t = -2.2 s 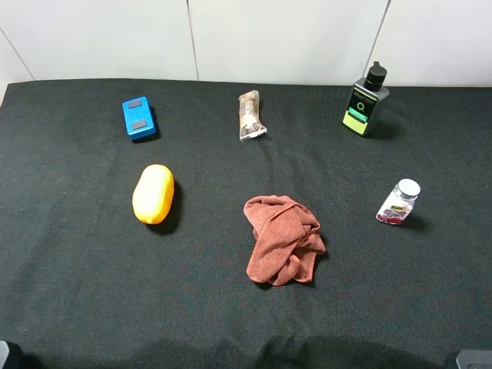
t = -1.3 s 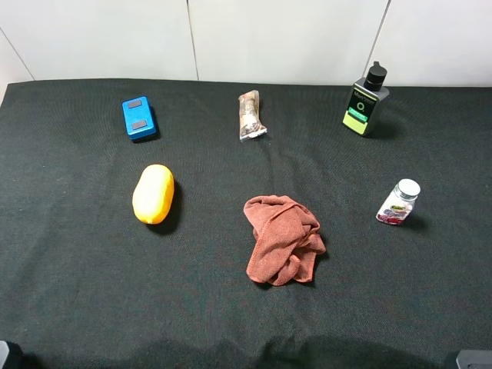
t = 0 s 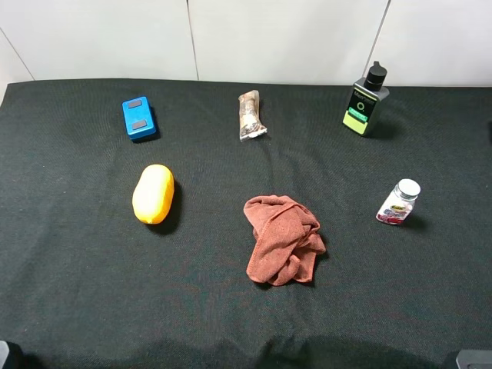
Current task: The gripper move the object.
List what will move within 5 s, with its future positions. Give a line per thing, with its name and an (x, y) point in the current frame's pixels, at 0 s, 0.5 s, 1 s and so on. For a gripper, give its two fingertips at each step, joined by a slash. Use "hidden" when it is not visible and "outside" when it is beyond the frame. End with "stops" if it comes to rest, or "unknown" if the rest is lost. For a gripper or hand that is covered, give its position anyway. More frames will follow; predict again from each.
reddish-brown cloth: (284, 240) (284, 240) (284, 240) (284, 240) (284, 240) (284, 240) (283, 240) (282, 239) (281, 239) (281, 231) (293, 206)
black robot gripper: outside (387, 179)/(427, 139) (356, 201)/(393, 154) (314, 227)/(344, 177) (294, 242)/(315, 193) (284, 251)/(302, 204) (274, 260)/(290, 214) (274, 252)/(283, 227) (275, 244)/(280, 233) (277, 233)/(281, 226) (287, 203)/(292, 196)

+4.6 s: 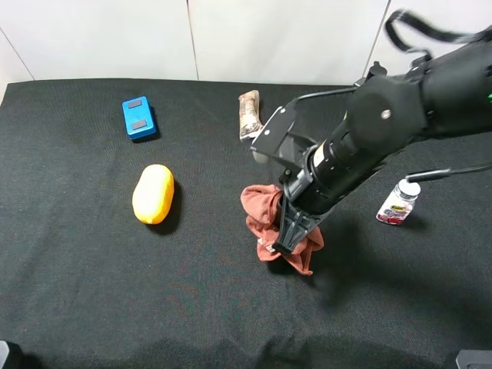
reddish-brown cloth: (281, 228) (298, 197) (315, 167) (335, 138) (367, 117) (394, 106) (419, 97) (440, 90) (436, 102) (429, 120) (423, 135)
black robot gripper: (278, 228)/(281, 221) (290, 193)/(296, 187) (303, 157)/(311, 152) (320, 125)/(329, 120) (353, 105)/(361, 100) (381, 91)/(390, 88) (409, 80)/(417, 77) (431, 72)/(440, 70) (429, 85)/(437, 83) (423, 105)/(431, 103) (417, 121)/(425, 119)

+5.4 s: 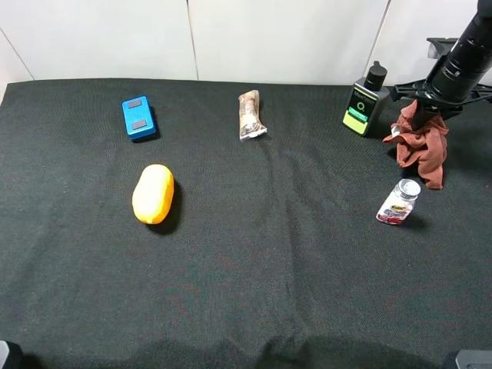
reddish-brown cloth: (420, 143) (414, 146) (410, 145) stops
black robot gripper: (414, 130)/(421, 128) (404, 133)/(423, 133) (390, 131)/(441, 134) (407, 112)/(464, 114) (427, 80)/(487, 83) (466, 48)/(490, 51) outside outside outside outside outside

